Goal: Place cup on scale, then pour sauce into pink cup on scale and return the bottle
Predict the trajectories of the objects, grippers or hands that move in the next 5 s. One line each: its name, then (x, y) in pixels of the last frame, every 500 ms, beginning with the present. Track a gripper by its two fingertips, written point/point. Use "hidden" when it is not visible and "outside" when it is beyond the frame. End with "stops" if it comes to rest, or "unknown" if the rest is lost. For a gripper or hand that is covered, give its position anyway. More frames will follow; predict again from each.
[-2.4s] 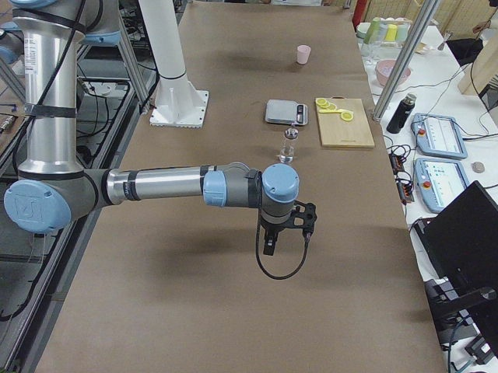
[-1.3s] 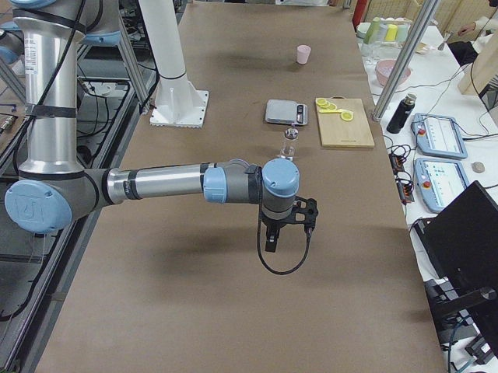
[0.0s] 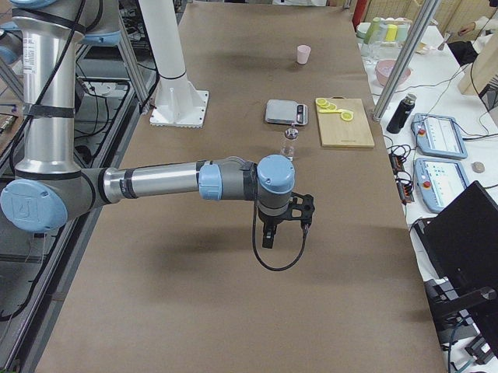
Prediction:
robot's left gripper: outside/(280, 5) outside/(280, 5) outside/(285, 4) (294, 6)/(295, 13) (299, 29)/(303, 36) (301, 39)/(303, 46) (299, 44)/(302, 51) (298, 48)/(300, 53) (300, 50)/(300, 50) (308, 41)/(308, 42) (302, 66)/(302, 66)
robot's right gripper: (273, 215)/(269, 242) (272, 215)/(269, 242) (271, 208)/(267, 235) (269, 206)/(265, 232) (270, 206)/(265, 233) (270, 206)/(265, 233) (270, 207)/(265, 233) (270, 205)/(265, 231) (270, 204)/(265, 231) (276, 198)/(272, 223) (277, 196)/(273, 222)

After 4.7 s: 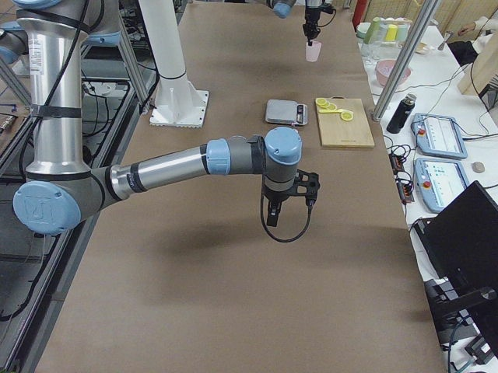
pink plastic cup: (313, 51) (301, 72) (289, 93) hidden hidden hidden hidden (284, 100) stops
robot's left gripper: (308, 51)/(308, 51) (293, 78)/(294, 79) (283, 92)/(284, 92) (280, 97)/(281, 97) (278, 86)/(284, 91) (278, 62)/(285, 69) (283, 50)/(290, 57) stops
robot's right gripper: (277, 196)/(273, 222) (276, 196)/(272, 222) (276, 196)/(273, 222) (277, 195)/(273, 220) (280, 187)/(279, 212) (284, 152)/(290, 175) (285, 128)/(292, 149) (275, 114)/(281, 132) (264, 118)/(270, 134) (263, 127)/(270, 143) (267, 130)/(273, 144)

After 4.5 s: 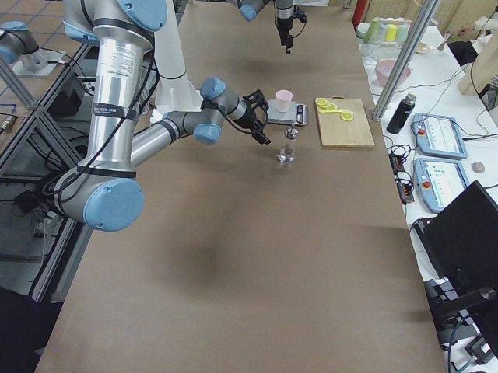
clear glass sauce bottle with metal spout: (289, 145) (289, 145) (289, 145) (289, 145) (289, 145) (289, 145) (290, 146) (291, 146) (294, 136) (297, 123) (298, 112)
robot's right gripper: (263, 127)/(269, 142) (267, 130)/(273, 144) (272, 133)/(279, 146) (278, 136)/(285, 148) (280, 140)/(289, 152) (285, 136)/(294, 149) (292, 136)/(300, 148) (294, 139)/(301, 149) (297, 134)/(303, 143) (301, 123)/(309, 129) (301, 109)/(308, 111)

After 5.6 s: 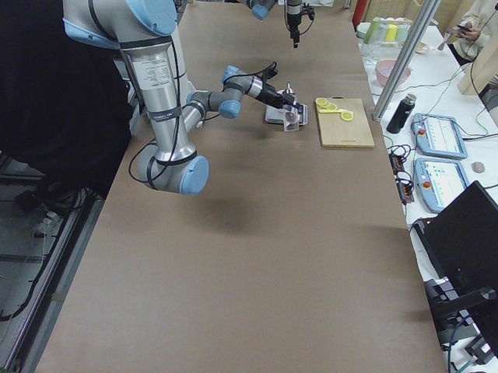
clear glass sauce bottle with metal spout: (290, 111) (291, 110) (291, 109) (293, 108) (295, 107) (296, 108) (298, 109) (300, 112) (302, 115) (301, 123) (301, 132)
robot's right gripper: (291, 111)/(299, 107) (292, 113)/(299, 104) (293, 111)/(299, 101) (295, 112)/(301, 101) (297, 110)/(303, 98) (298, 109)/(304, 97) (299, 109)/(304, 98) (297, 111)/(303, 102) (302, 114)/(310, 110) (305, 118)/(312, 121) (304, 128)/(310, 135)

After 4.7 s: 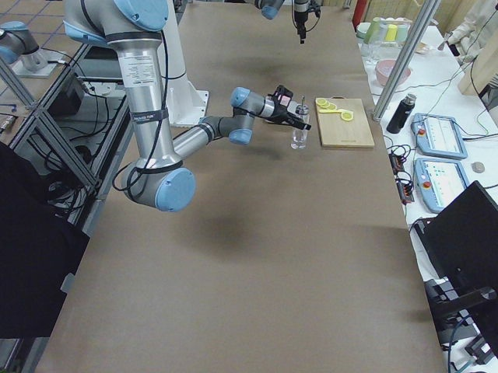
clear glass sauce bottle with metal spout: (300, 127) (301, 138) (303, 146) (305, 155) (306, 161) (305, 162) stops
robot's right gripper: (304, 122)/(311, 127) (306, 132)/(312, 141) (312, 142)/(316, 153) (312, 151)/(316, 162) (311, 154)/(316, 166) (309, 156)/(314, 169) (307, 152)/(313, 167) (300, 155)/(306, 171) (292, 151)/(298, 167) (283, 145)/(290, 164) (305, 152)/(312, 175)

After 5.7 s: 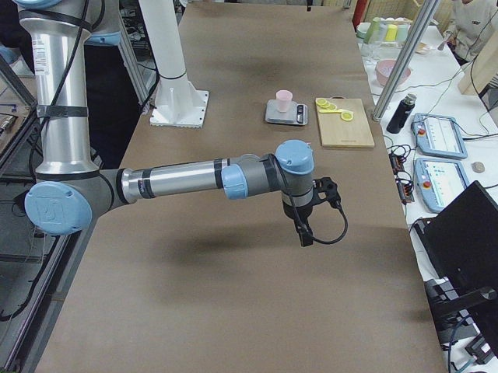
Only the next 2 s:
robot's left gripper: (306, 2)/(306, 10) outside stops
robot's right gripper: (293, 223)/(302, 248) (271, 245)/(275, 273) (274, 227)/(274, 255) (270, 220)/(269, 248) (268, 224)/(266, 251)

